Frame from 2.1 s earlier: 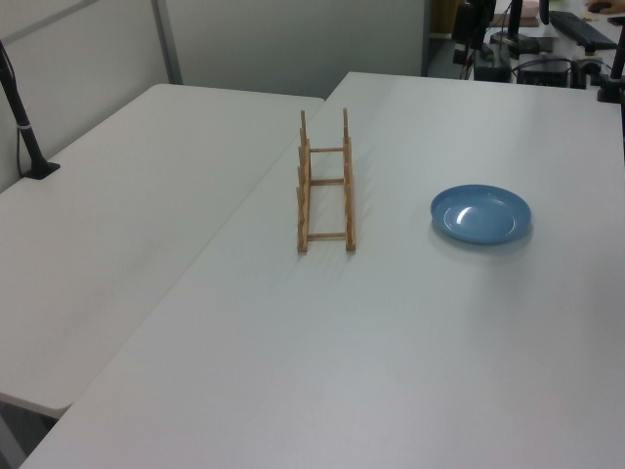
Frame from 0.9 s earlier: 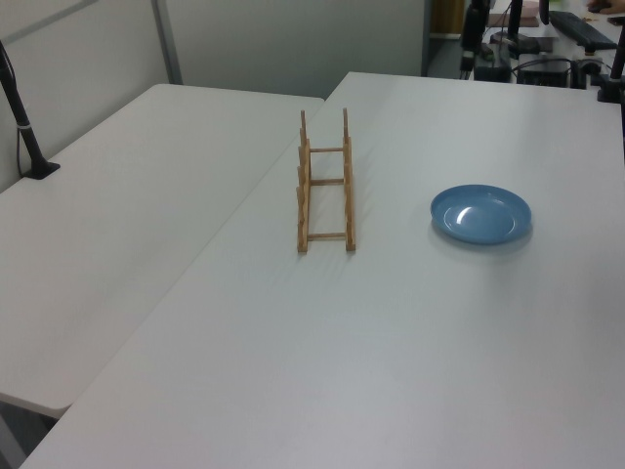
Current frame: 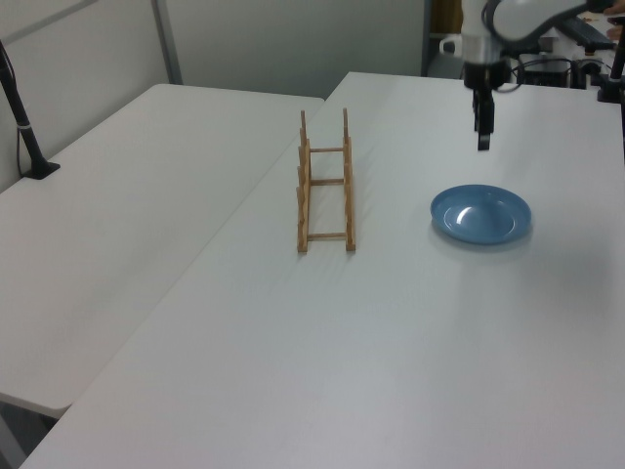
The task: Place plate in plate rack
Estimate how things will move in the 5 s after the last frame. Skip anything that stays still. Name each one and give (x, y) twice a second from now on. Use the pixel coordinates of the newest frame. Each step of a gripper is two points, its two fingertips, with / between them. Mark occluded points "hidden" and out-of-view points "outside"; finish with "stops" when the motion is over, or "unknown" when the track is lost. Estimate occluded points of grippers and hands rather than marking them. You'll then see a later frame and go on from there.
blue plate: (481, 214) (481, 214) (480, 214) (464, 215) (438, 175) (406, 123) (350, 82) (329, 65) (334, 59) (334, 57) (329, 57)
gripper: (480, 133)/(483, 151) (471, 160)/(473, 178) (474, 182)/(473, 191) (469, 190)/(468, 191) (448, 149)/(447, 150) (421, 92)/(421, 93) (377, 52)/(376, 53) (368, 40)/(366, 41) (374, 36)/(372, 37) (376, 34)/(375, 35) (371, 40)/(369, 40)

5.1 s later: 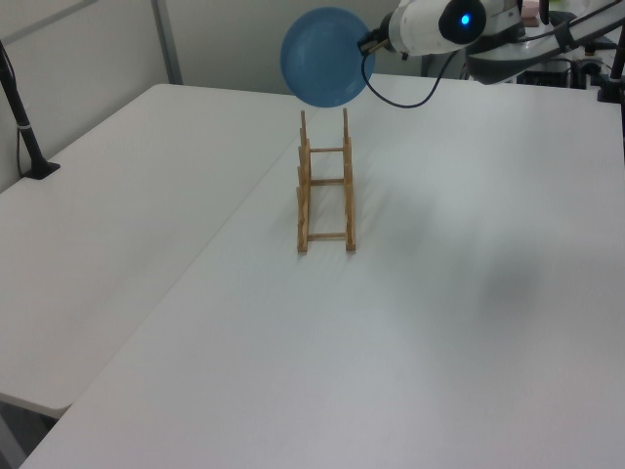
blue plate: (327, 58) (331, 65) (330, 80) (326, 92) (326, 97) (331, 111) stops
gripper: (371, 37)/(369, 38) (374, 45)/(372, 46) (371, 60)/(369, 61) (368, 71)/(366, 72) (367, 75)/(365, 76) (372, 77)/(360, 84) (379, 69)/(352, 78) (386, 52)/(346, 56) (423, 44)/(381, 44) (469, 43)/(425, 48) (473, 46)/(434, 53)

